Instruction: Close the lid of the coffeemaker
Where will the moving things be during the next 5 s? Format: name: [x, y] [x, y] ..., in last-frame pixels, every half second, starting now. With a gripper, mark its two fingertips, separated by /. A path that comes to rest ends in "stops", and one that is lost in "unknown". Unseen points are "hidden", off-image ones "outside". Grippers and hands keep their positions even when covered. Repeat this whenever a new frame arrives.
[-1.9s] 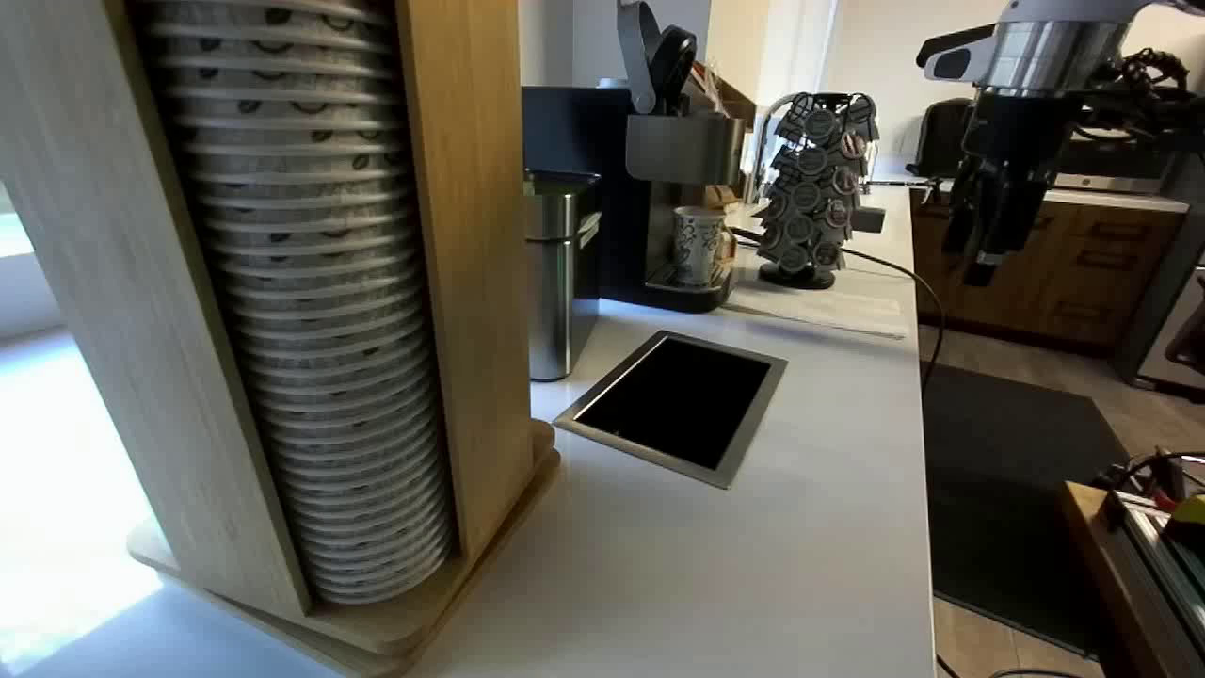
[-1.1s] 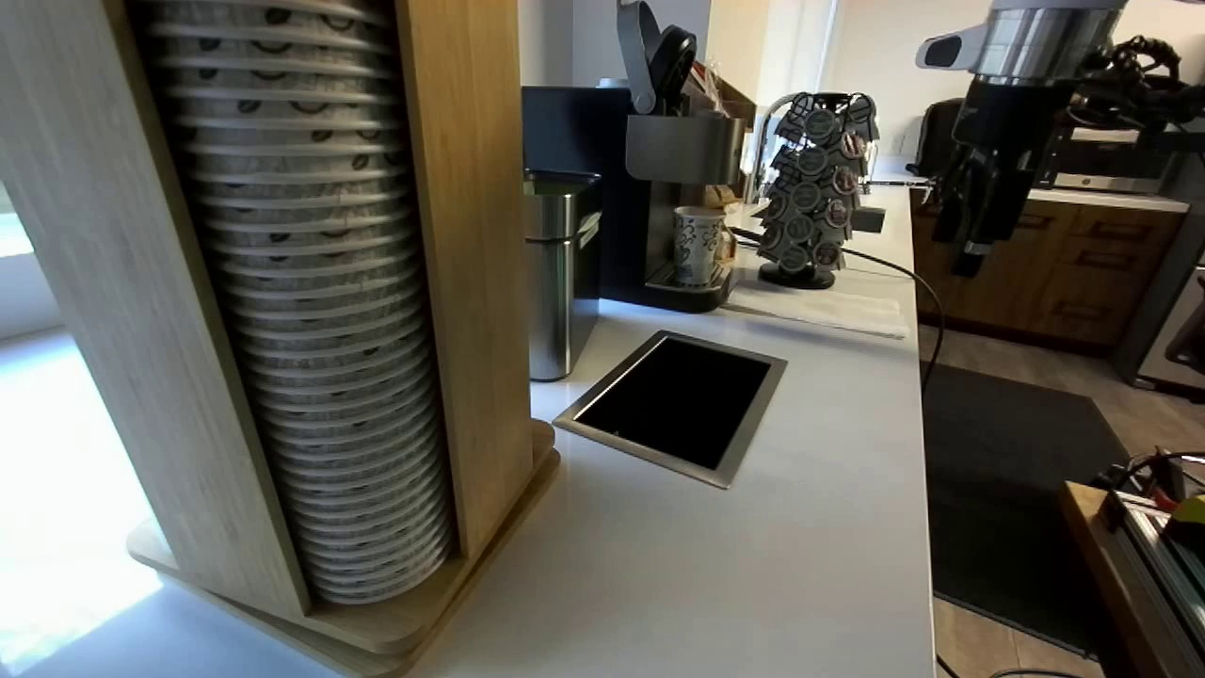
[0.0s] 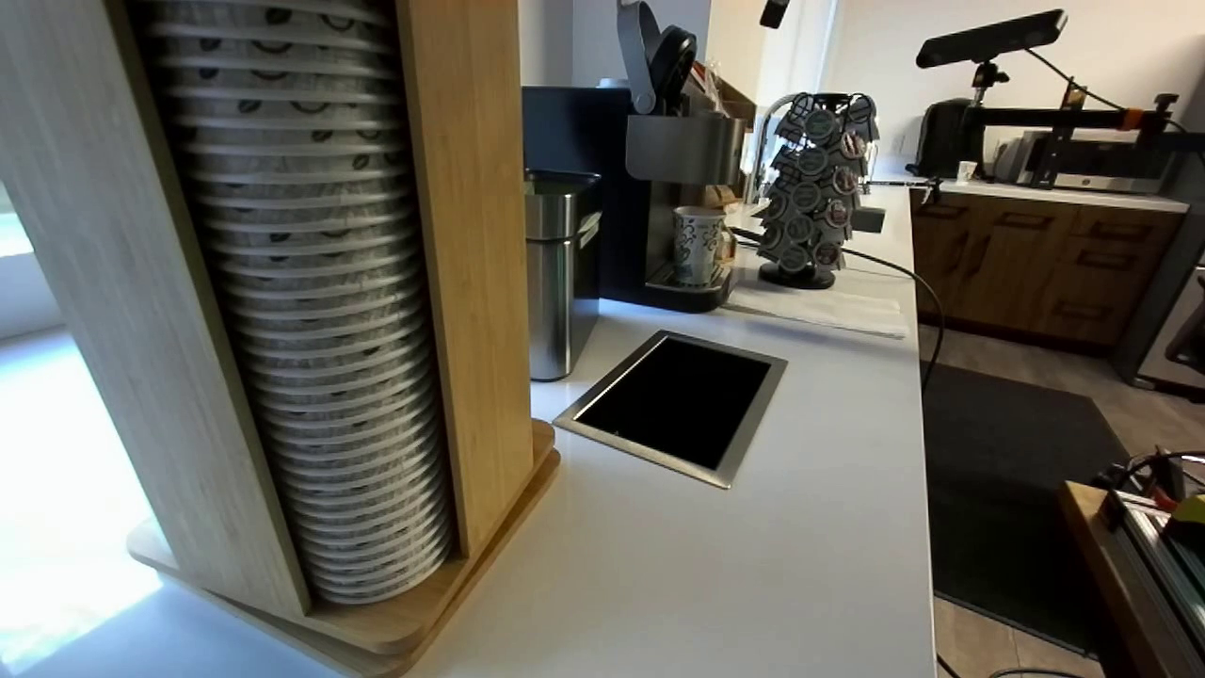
gripper: outside/[769, 24] outside/[759, 23] outside outside outside outside [599, 3]/[599, 3] [614, 5]/[613, 5] outside outside outside

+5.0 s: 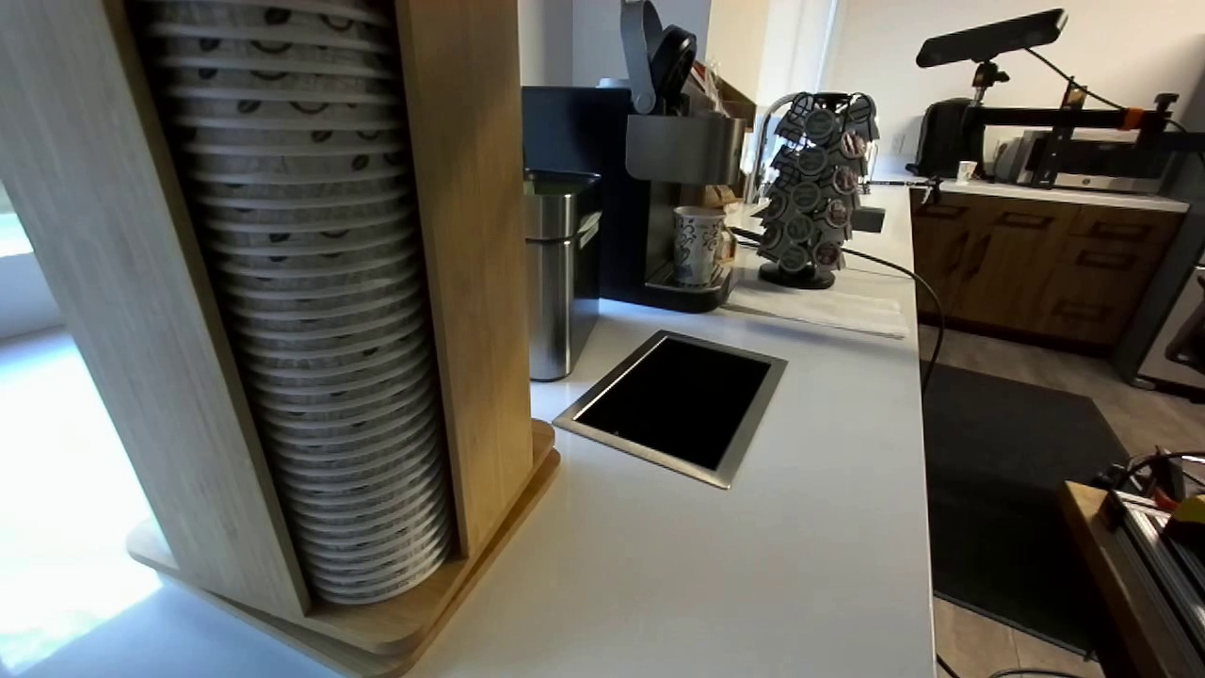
coffeemaker lid: [653, 60] [651, 60] [651, 60] [656, 60] [660, 60] [665, 60] [671, 62] [679, 63] [683, 67] [688, 74] [693, 93]
gripper: outside outside outside [607, 4]/[607, 4] [616, 4]/[616, 4] outside outside [679, 1]/[679, 2] [698, 13]/[698, 14] [712, 26]/[712, 26] [751, 78]/[751, 78]

